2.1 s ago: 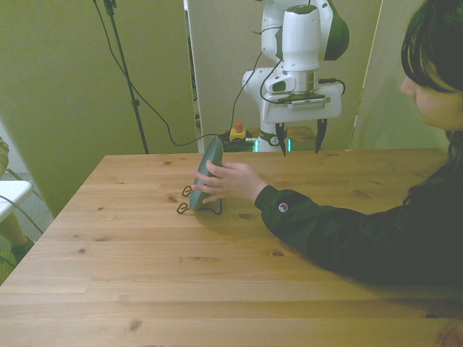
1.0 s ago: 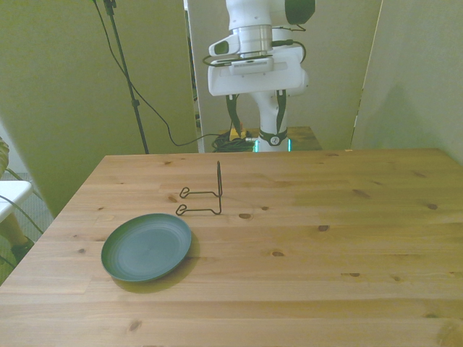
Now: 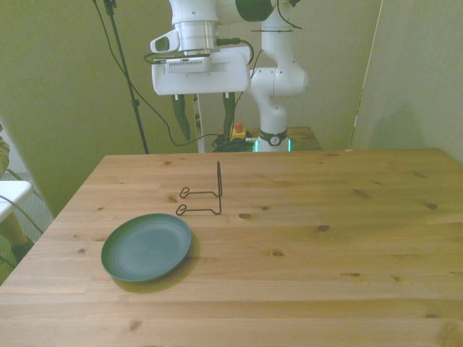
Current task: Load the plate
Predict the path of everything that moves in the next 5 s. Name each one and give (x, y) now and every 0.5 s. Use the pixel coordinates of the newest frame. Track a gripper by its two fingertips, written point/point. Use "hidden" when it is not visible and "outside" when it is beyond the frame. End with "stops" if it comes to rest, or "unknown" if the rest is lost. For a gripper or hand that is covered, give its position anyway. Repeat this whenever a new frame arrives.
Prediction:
green plate: (146, 247) (146, 247) (146, 247) (146, 247) (146, 247) (146, 247) (146, 247) (146, 247) (146, 247) (143, 247) (142, 238)
robot gripper: (188, 140)/(226, 140) (172, 163)/(209, 166) (155, 186)/(191, 192) (144, 207)/(179, 216) (155, 219)/(190, 229) (166, 231)/(202, 242) (165, 241)/(201, 253) (161, 244)/(196, 257) (164, 244)/(192, 255) (171, 246)/(185, 252) (174, 244)/(181, 246)

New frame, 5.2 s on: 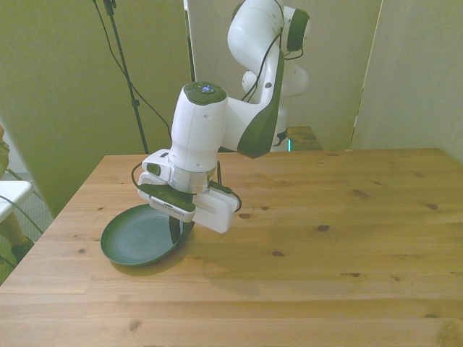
green plate: (142, 234) (146, 204) (151, 174) (161, 163) (173, 157) (183, 152) (186, 153) (189, 154) (192, 155) (195, 156) (199, 158)
robot gripper: (174, 244)/(179, 244) (176, 199)/(180, 200) (178, 154)/(182, 156) (185, 138)/(189, 140) (193, 128)/(198, 130) (201, 121)/(205, 122) (202, 121)/(207, 122) (204, 121)/(209, 123) (206, 122)/(211, 123) (208, 122)/(213, 123) (210, 124)/(215, 124)

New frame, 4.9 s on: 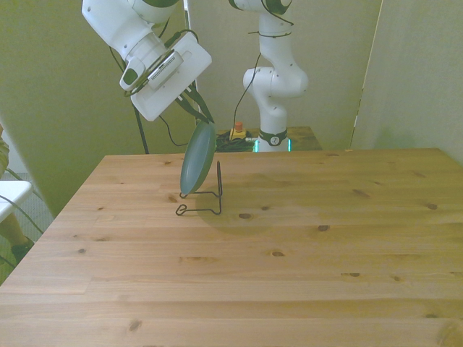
green plate: (198, 157) (201, 161) (204, 164) (204, 165) (202, 165) (201, 158) (200, 153) (203, 155) (205, 157) (208, 160) (208, 163)
robot gripper: (209, 123)/(214, 123) (211, 127)/(216, 127) (213, 130)/(218, 130) (213, 131)/(218, 131) (213, 132)/(217, 132) (210, 124)/(215, 123) (210, 118)/(214, 117) (211, 120)/(215, 119) (212, 123)/(216, 122) (213, 125)/(218, 124) (213, 128)/(218, 127)

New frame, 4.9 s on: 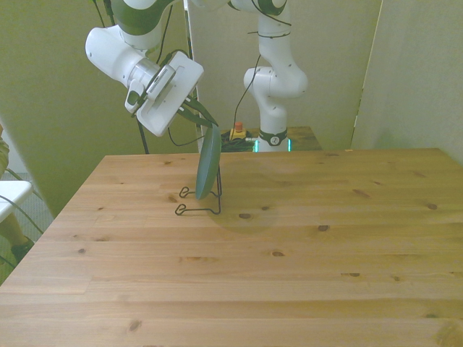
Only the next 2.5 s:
green plate: (208, 162) (209, 166) (208, 169) (207, 172) (205, 175) (203, 176)
robot gripper: (213, 127)/(218, 127) (213, 131)/(218, 130) (212, 134)/(218, 133) (212, 137)/(217, 136) (212, 140)/(217, 137) (207, 138)/(218, 125)

